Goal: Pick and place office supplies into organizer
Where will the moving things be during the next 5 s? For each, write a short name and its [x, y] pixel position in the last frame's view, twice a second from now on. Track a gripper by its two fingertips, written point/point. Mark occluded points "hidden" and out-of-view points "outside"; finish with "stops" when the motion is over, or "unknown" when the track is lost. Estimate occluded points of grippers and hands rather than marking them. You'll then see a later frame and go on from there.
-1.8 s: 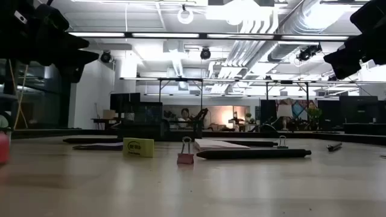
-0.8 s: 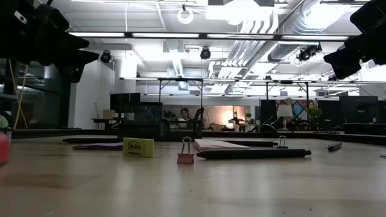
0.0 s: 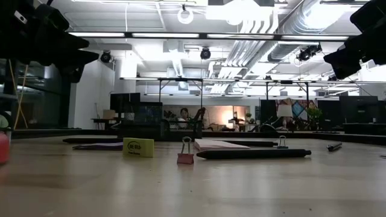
robot's left gripper: [98, 56]/[89, 46] [98, 64]/[90, 54] [106, 71]/[104, 66] [103, 56]/[92, 48] [123, 81]/[112, 74] [136, 71]/[119, 67] [141, 104]/[124, 104] [149, 129]/[131, 133] [149, 136]/[131, 140] [150, 141]/[132, 147] [150, 145]/[133, 151]

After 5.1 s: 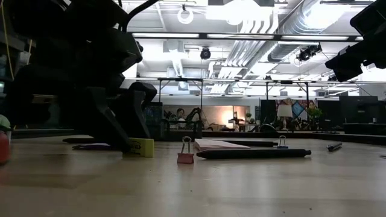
yellow eraser: [138, 148] [141, 147] [143, 147] [154, 140] [159, 118] [153, 104] [142, 102] [140, 106] [139, 108] hidden hidden
robot's left gripper: [150, 145]/[133, 151] [148, 146]/[136, 150] [145, 145]/[144, 146] [157, 139]/[156, 139] [162, 117]/[162, 117] [152, 102]/[152, 102] [143, 102]/[144, 102] [139, 108]/[139, 108] [138, 107]/[141, 107] [138, 113]/[143, 112] [132, 124]/[132, 122]

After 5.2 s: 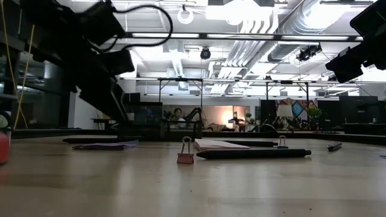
purple sticky note pad: [106, 146] [106, 146] [106, 146] [107, 146] [112, 146] [106, 146] [106, 146] [106, 146] [105, 142] [111, 134] [143, 114]
robot's left gripper: [129, 124]/[123, 123] [118, 125]/[100, 130] [120, 130]/[98, 140] [122, 136]/[103, 150] [123, 136]/[103, 149] [124, 132]/[103, 142] [122, 142]/[99, 153] [117, 149]/[96, 158] [115, 151]/[95, 159] [119, 148]/[107, 154] [154, 118]/[151, 119]

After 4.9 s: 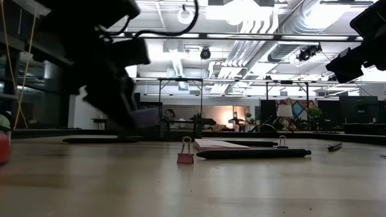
purple sticky note pad: [136, 120] [172, 89] [176, 91] [173, 101] [175, 104] [178, 111] [179, 115] [178, 122] [176, 127] [174, 131] [172, 135]
black mesh desk organizer: [159, 123] [159, 123] [159, 123] [159, 123] [159, 123] [159, 123] [159, 123] [156, 123] [153, 123] [150, 123] [147, 123]
robot's left gripper: [144, 125]/[140, 129] [173, 96]/[175, 94] [178, 95]/[190, 89] [175, 108]/[190, 103] [173, 109]/[187, 105] [175, 117]/[190, 114] [173, 122]/[188, 120] [168, 123]/[191, 121] [159, 121]/[183, 121] stops

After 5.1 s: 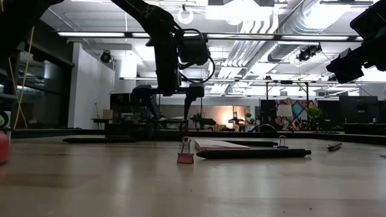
robot's left gripper: [158, 119]/[183, 119] [155, 119]/[181, 121] [182, 98]/[203, 102] [198, 92]/[203, 97] [213, 106]/[211, 117] [210, 121]/[217, 115] [214, 133]/[224, 133] [216, 136]/[229, 139] [215, 144]/[227, 152] [213, 145]/[227, 152] [208, 145]/[226, 149]

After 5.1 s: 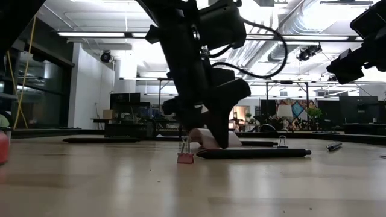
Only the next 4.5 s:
pink sticky note pad: [213, 139] [198, 112] [192, 101] [183, 103] [173, 106] [167, 112] [167, 122] [167, 132] [167, 136] [167, 136]
robot's left gripper: [204, 143]/[223, 147] [185, 121]/[212, 119] [182, 110]/[206, 108] [169, 113]/[190, 112] [161, 111]/[181, 113] [159, 117]/[179, 118] [156, 117]/[180, 119] [156, 114]/[185, 116] [181, 94]/[203, 99] [211, 86]/[229, 91]

